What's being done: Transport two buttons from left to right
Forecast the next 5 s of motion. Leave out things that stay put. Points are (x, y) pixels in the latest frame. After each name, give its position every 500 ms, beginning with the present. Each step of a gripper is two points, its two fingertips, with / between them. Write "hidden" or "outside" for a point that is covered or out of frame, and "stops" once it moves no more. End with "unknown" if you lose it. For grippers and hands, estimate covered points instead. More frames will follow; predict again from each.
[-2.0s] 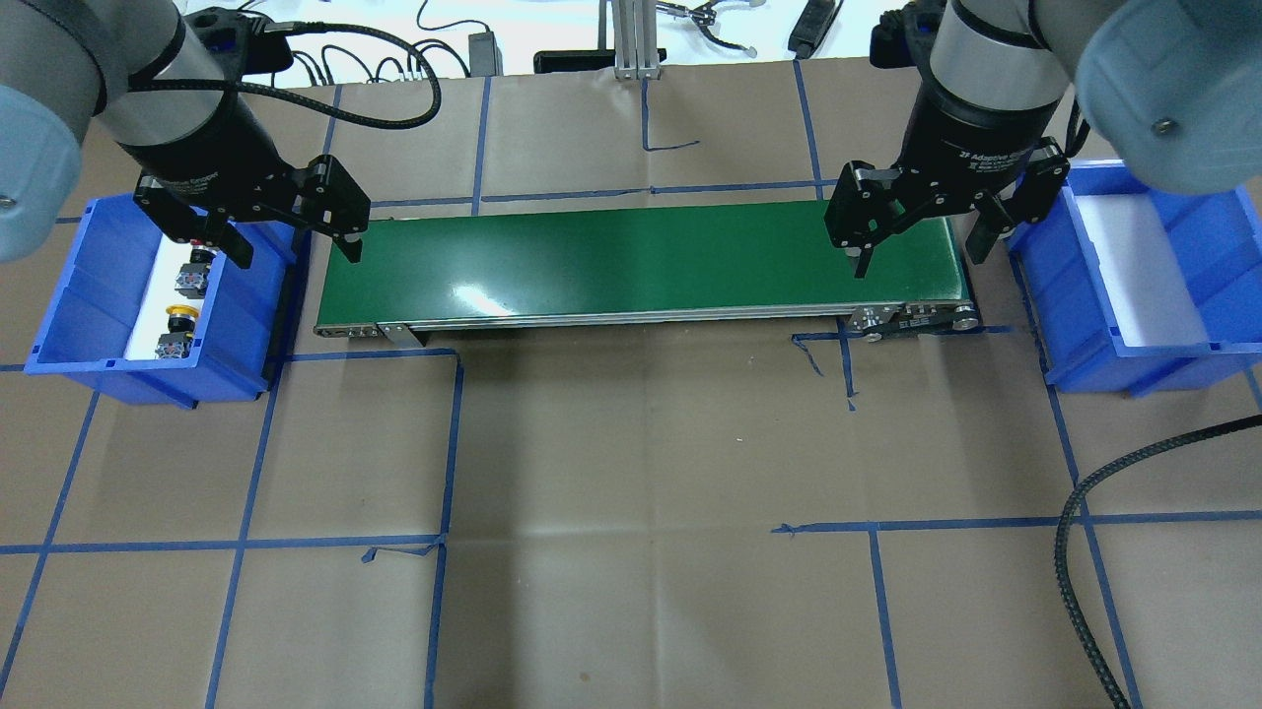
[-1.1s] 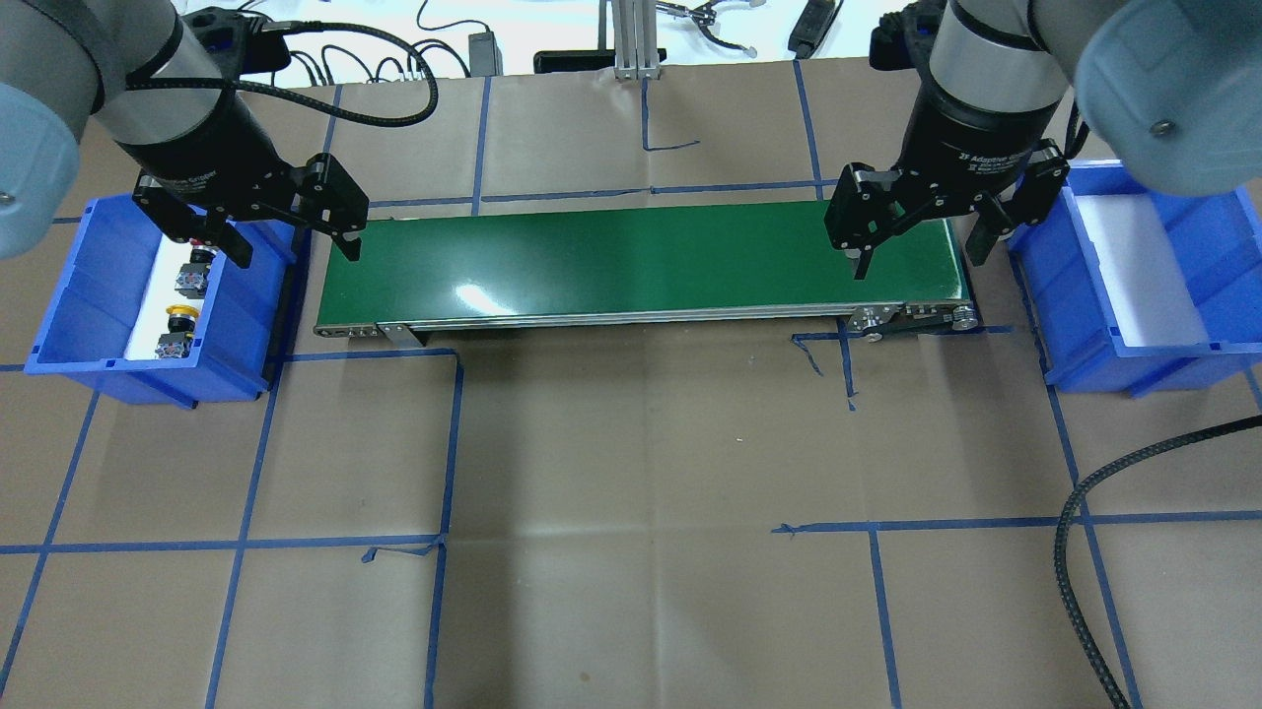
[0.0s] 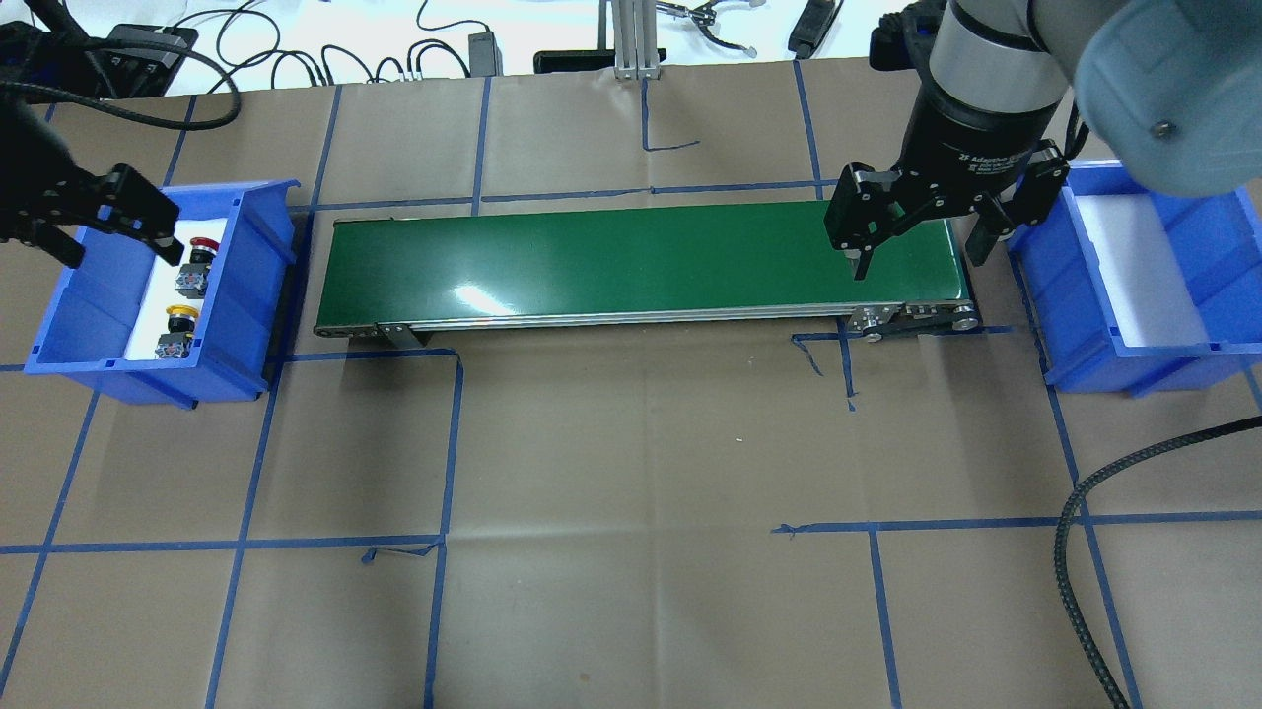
yellow-capped push button: (177, 331) (177, 331) (177, 331) (177, 331) (177, 331) (169, 328) (144, 299) (104, 249) (176, 221) (322, 227) (397, 248)
robot's left gripper: (22, 270)/(111, 265) (39, 276)/(119, 272) (94, 295)/(166, 291) (137, 328)/(204, 324) (148, 338)/(211, 334) (162, 331)/(192, 329) (123, 299)/(154, 297) (82, 243)/(115, 242) (190, 202)/(223, 204) (315, 221)/(348, 221) (389, 249)/(419, 249)

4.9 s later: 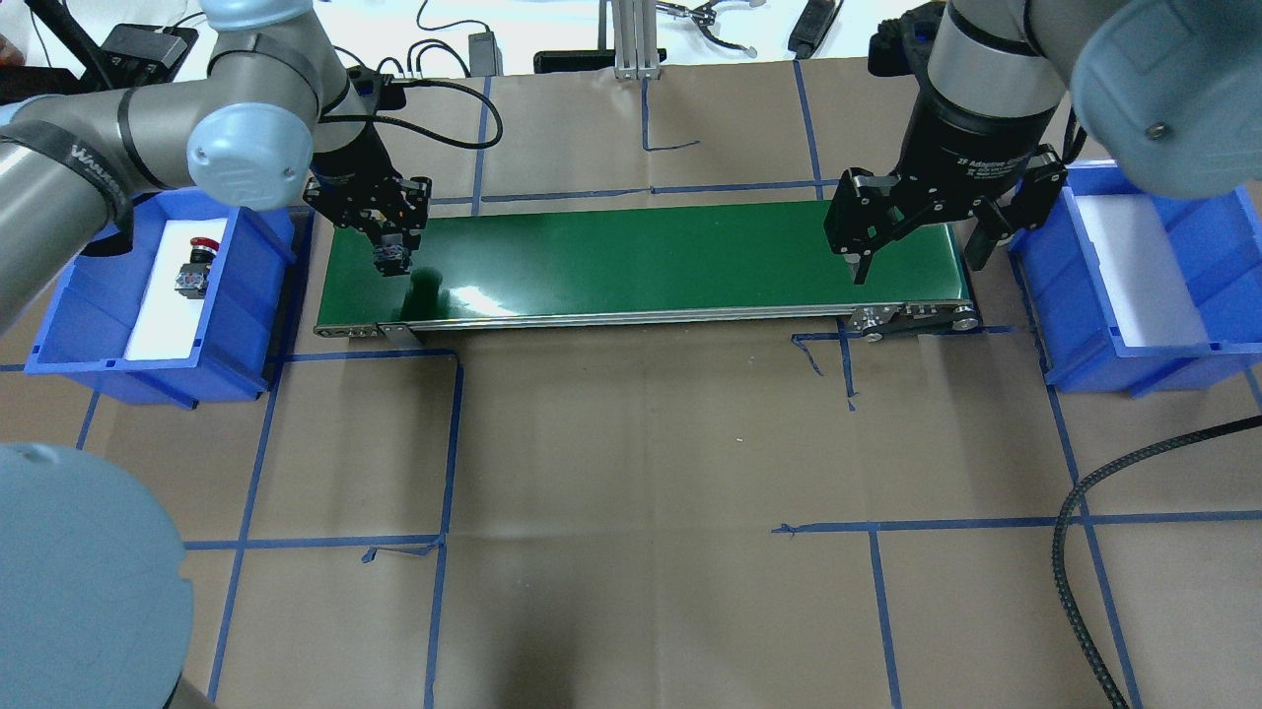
yellow-capped push button: (392, 246) (410, 256) (429, 265) (445, 266) (461, 264) (478, 264) (495, 264) (511, 262) (530, 262) (547, 260) (565, 260)
red-capped push button: (195, 268) (195, 268) (195, 268) (195, 268) (195, 268) (195, 268) (195, 268) (195, 268) (195, 268) (194, 266) (169, 249)
robot's left gripper: (381, 242)/(411, 242) (394, 257)/(425, 257) (358, 222)/(430, 221) (313, 184)/(392, 183) (207, 180)/(286, 178) (102, 198)/(178, 197) (107, 229)/(176, 228) (141, 255)/(206, 254) (162, 268)/(221, 268) (173, 267)/(215, 267) (156, 246)/(184, 247)

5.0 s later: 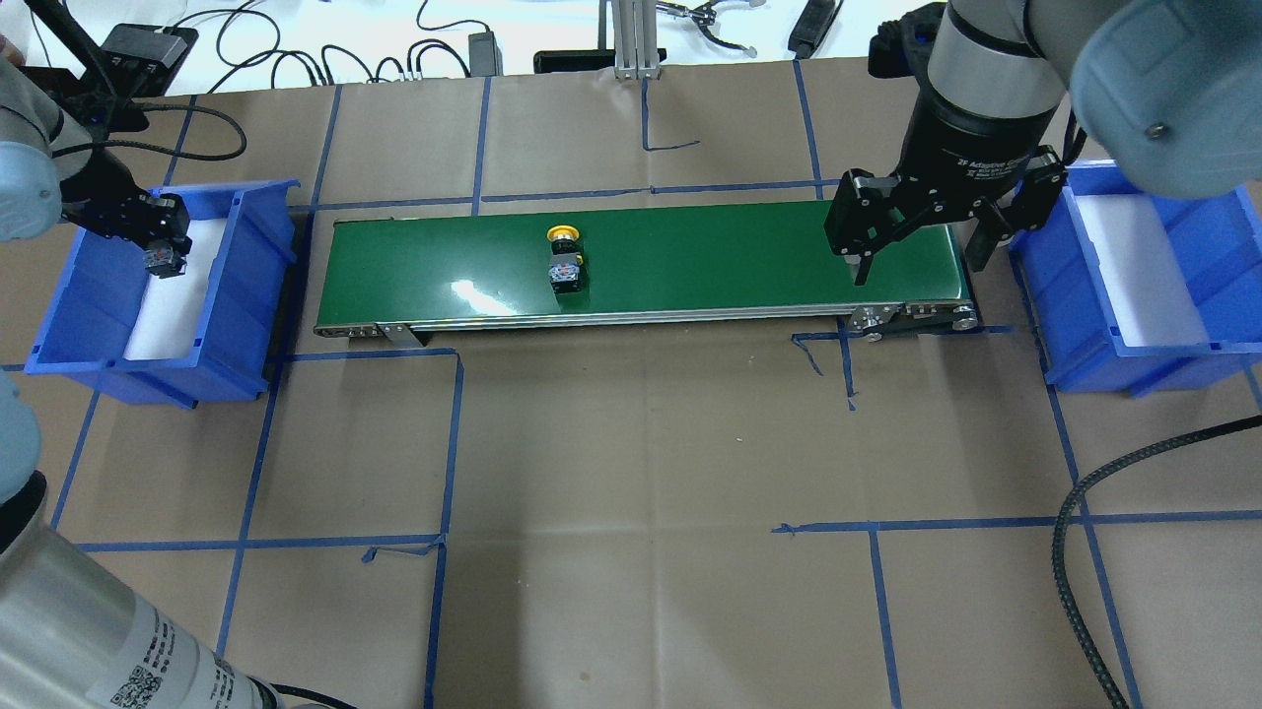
yellow-capped push button: (566, 260) (584, 259) (603, 257) (621, 256) (635, 256) (657, 254) (672, 254) (689, 253) (706, 253) (725, 252) (749, 251)
red-capped push button: (168, 248) (212, 236) (257, 225) (302, 218) (346, 244) (367, 264) (373, 270) (388, 270) (404, 270) (423, 270) (446, 270)
robot's left gripper: (153, 245)/(182, 246) (105, 225)/(138, 226) (174, 211)/(207, 211) (295, 217)/(329, 218) (340, 244)/(371, 244) (359, 264)/(388, 265) (363, 270)/(392, 271) (335, 239)/(392, 241) (289, 209)/(366, 211) (263, 219)/(352, 222) (275, 252)/(369, 258)
robot's right gripper: (859, 276)/(967, 264) (859, 277)/(967, 264) (859, 277)/(967, 264) (860, 277)/(967, 265) (855, 277)/(961, 266) (831, 240)/(927, 230) (803, 193)/(886, 184) (799, 181)/(878, 176) (806, 181)/(885, 178) (820, 194)/(900, 194) (818, 213)/(897, 213)

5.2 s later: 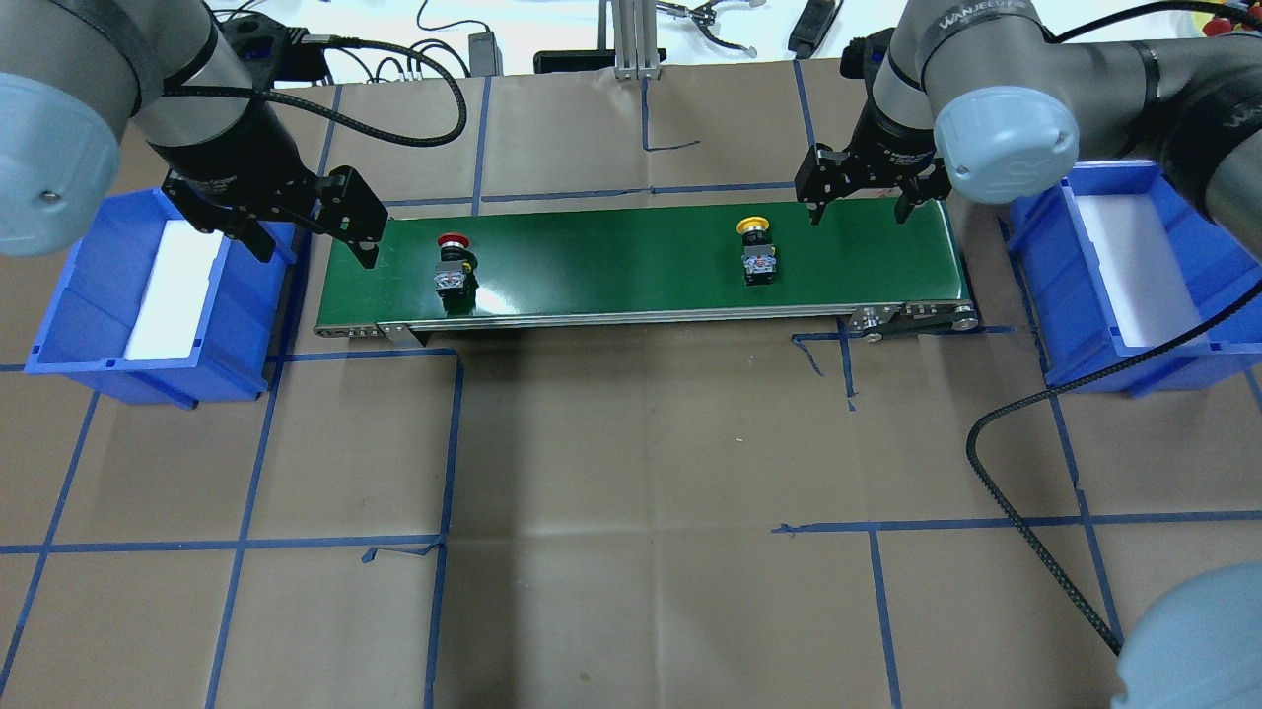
yellow-capped push button: (757, 250) (776, 250) (796, 248) (815, 248) (832, 245) (877, 221) (1063, 142) (1156, 193) (1185, 239) (1161, 279) (1142, 313)
red-capped push button: (454, 270) (472, 268) (491, 266) (509, 266) (526, 265) (540, 264) (565, 262) (583, 262) (600, 261) (614, 261) (634, 258)
robot's right gripper: (818, 216)/(896, 215) (803, 228)/(877, 230) (789, 240)/(861, 243) (787, 249)/(854, 252) (811, 269)/(845, 269) (884, 198)/(918, 200) (1064, 145)/(1101, 146) (1164, 202)/(1201, 201) (1149, 275)/(1183, 273) (1123, 317)/(1156, 315) (1118, 324)/(1169, 320)

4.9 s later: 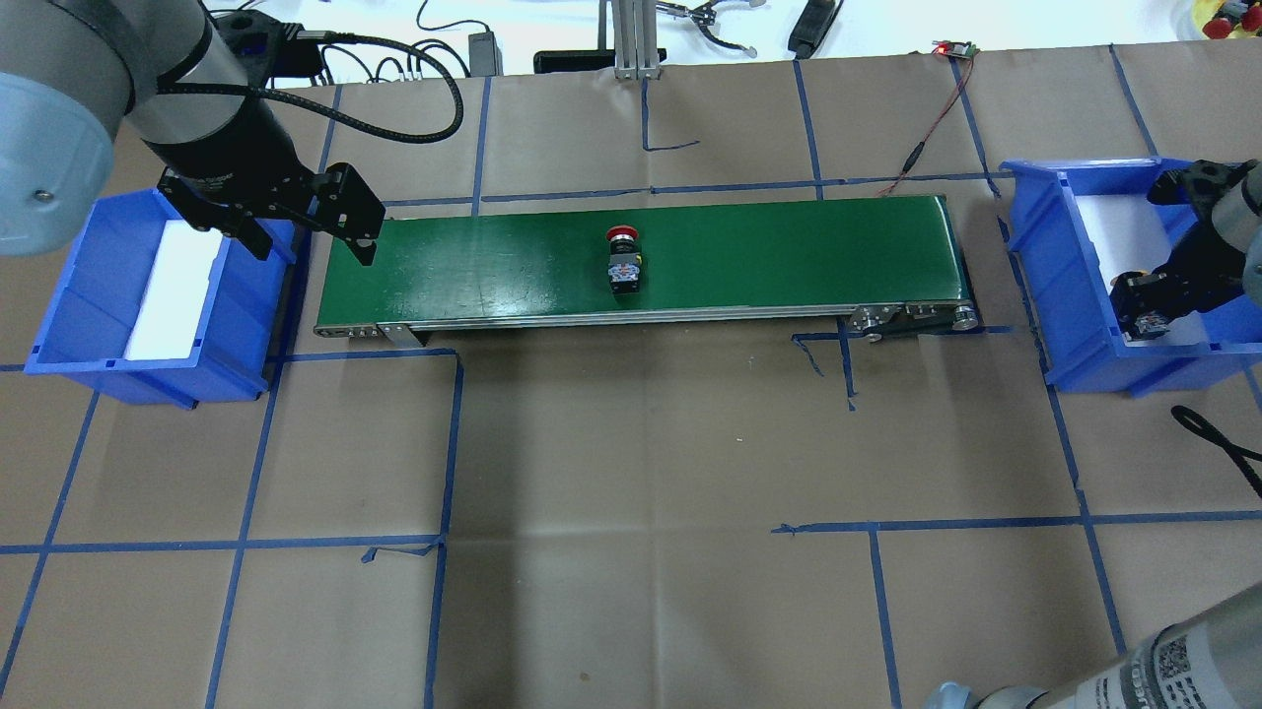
red-capped push button: (625, 260) (648, 258) (667, 258) (687, 257) (706, 256) (723, 254) (740, 254) (758, 253) (776, 252) (808, 235) (839, 217)
robot's right gripper: (1121, 325)/(1160, 323) (1129, 294)/(1206, 289) (1172, 197)/outside (1049, 120)/(1145, 117) (841, 140)/(935, 141) (798, 168)/(887, 167) (798, 201)/(882, 200) (772, 205)/(848, 209) (763, 245)/(836, 248) (765, 275)/(833, 277) (806, 254)/(838, 254)

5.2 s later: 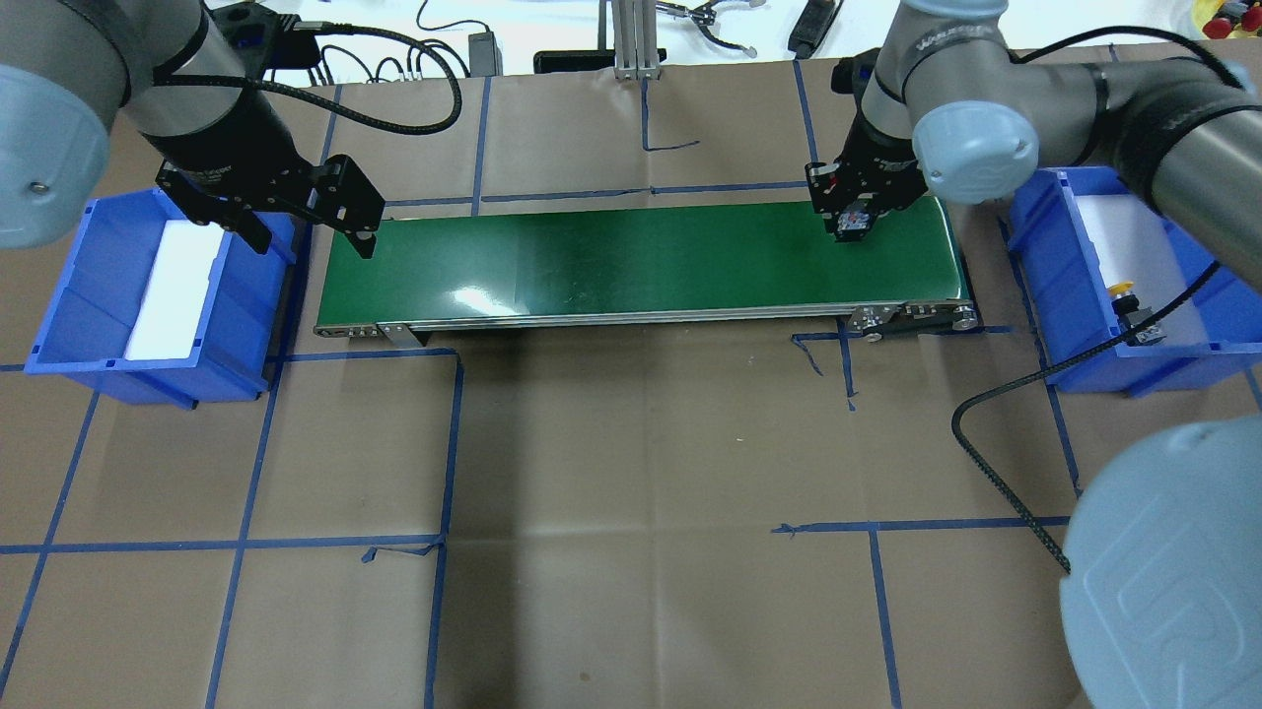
red-capped push button: (850, 211) (976, 153) (1140, 118) (1168, 177) (1145, 202) (1121, 226) (1110, 232) stops
robot's right gripper: (832, 226)/(864, 225) (995, 151)/(1031, 148) (1143, 143)/(1181, 140) (1149, 196)/(1183, 193) (1126, 224)/(1158, 221) (1110, 238)/(1140, 236) (1099, 234)/(1153, 229) (1139, 184)/(1217, 173) (1135, 104)/(1236, 100) (1010, 111)/(1127, 112) (935, 195)/(1053, 199)

